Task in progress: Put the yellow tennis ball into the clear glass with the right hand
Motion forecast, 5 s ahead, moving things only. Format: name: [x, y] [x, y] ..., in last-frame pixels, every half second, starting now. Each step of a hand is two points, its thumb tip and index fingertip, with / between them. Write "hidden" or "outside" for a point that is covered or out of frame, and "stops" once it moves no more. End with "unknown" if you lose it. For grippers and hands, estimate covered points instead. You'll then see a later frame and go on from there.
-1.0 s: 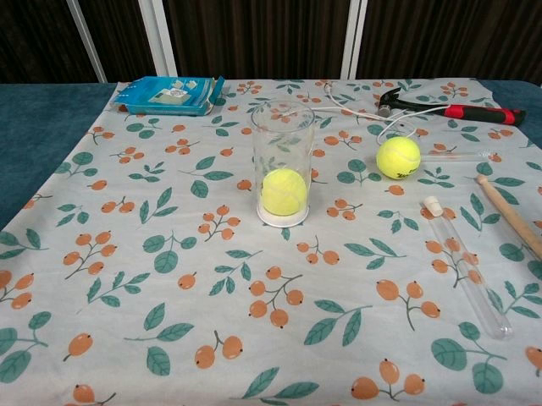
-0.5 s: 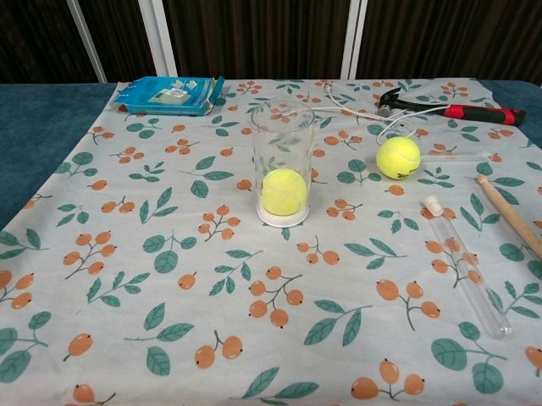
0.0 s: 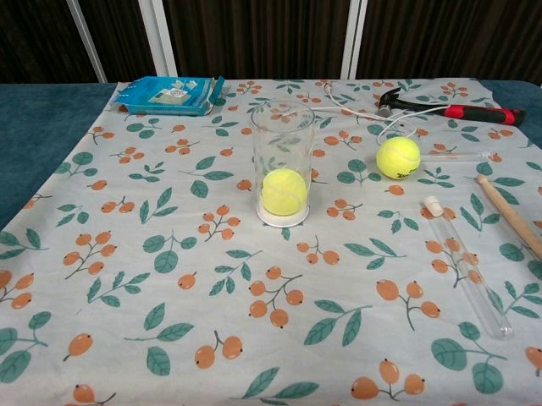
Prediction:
yellow tennis ball: [398, 158] [398, 158] [398, 158] [398, 158] [398, 158] [398, 158] [397, 160] [394, 137] [374, 86] [318, 58] [290, 80]
five-fingered robot hand: outside outside outside [428, 173]/[390, 104] [417, 181]/[387, 115] [402, 182]/[382, 132] [394, 177]/[381, 143] [388, 152]/[379, 120] [371, 105]/[355, 68] [315, 79]/[296, 36] [286, 101]/[268, 56]

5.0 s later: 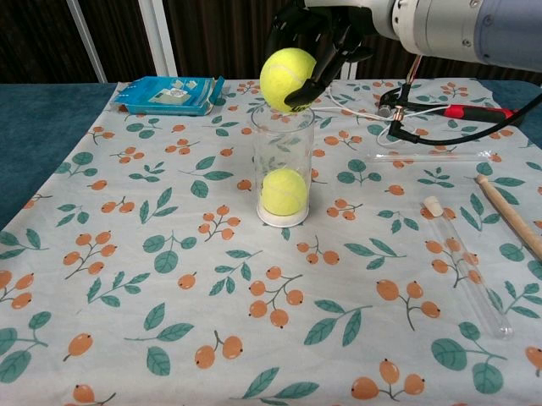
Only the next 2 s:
yellow tennis ball: [290, 80] [283, 125] [284, 157] stops
five-fingered robot hand: [286, 101]/[268, 56] [300, 92]/[273, 37] [328, 69]/[298, 1] outside outside

